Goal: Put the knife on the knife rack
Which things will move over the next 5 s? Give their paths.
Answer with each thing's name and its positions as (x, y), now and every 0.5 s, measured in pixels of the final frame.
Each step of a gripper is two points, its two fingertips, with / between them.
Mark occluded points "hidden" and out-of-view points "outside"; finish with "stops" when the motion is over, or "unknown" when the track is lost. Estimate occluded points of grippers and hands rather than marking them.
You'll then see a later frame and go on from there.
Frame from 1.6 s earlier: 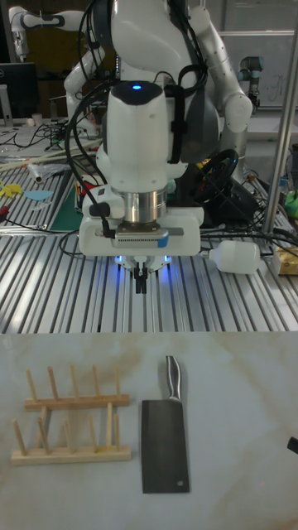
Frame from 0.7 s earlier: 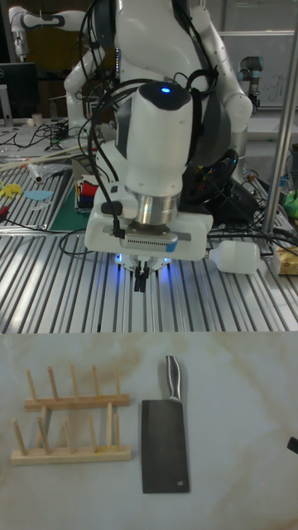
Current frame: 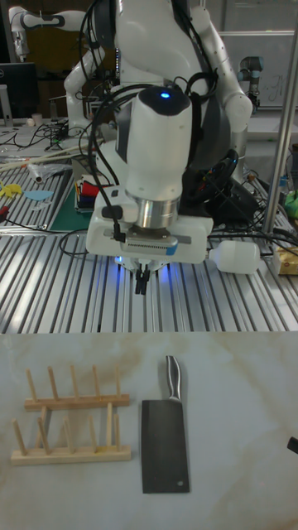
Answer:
robot gripper: (137, 293)/(143, 294) (140, 304)/(146, 305) (143, 315)/(149, 316) (146, 325)/(152, 326) (148, 334)/(153, 334) (149, 339)/(154, 339) (154, 340)/(159, 340) (159, 340)/(164, 340) (161, 346)/(166, 346) (163, 352)/(168, 353) (165, 359)/(170, 360)

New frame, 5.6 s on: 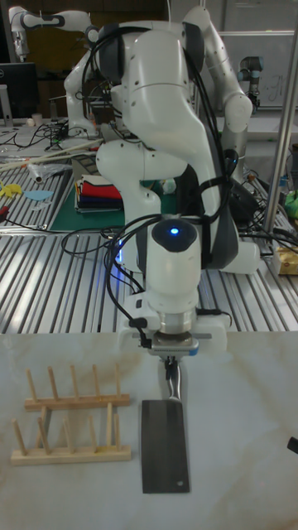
robot gripper: (168, 378)/(173, 379) (165, 379)/(177, 380) (161, 380)/(181, 381) (158, 381)/(184, 382) (155, 382)/(188, 383) (151, 383)/(192, 384) (150, 384)/(195, 385) (153, 385)/(197, 387) (156, 387)/(200, 390) stops

